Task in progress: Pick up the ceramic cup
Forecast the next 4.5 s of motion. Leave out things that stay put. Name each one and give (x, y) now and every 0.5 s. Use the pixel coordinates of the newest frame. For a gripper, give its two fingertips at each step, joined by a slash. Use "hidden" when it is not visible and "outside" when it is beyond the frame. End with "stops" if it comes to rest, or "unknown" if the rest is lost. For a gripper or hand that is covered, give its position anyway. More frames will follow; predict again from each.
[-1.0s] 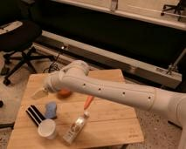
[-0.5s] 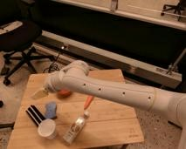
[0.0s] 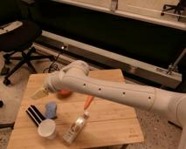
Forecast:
white cup: (47, 129) (47, 129) (47, 129) (47, 129) (47, 129) (47, 129) (47, 129) (48, 129) (46, 124) (44, 117)
robot's right gripper: (46, 78)/(33, 98) (46, 78)/(33, 98) (46, 78)/(33, 98) (46, 82)/(34, 103) (48, 95)/(41, 118) (50, 103)/(43, 127) (52, 109)/(44, 133) (54, 115)/(48, 132) (48, 121)/(46, 126) (47, 105)/(46, 107)

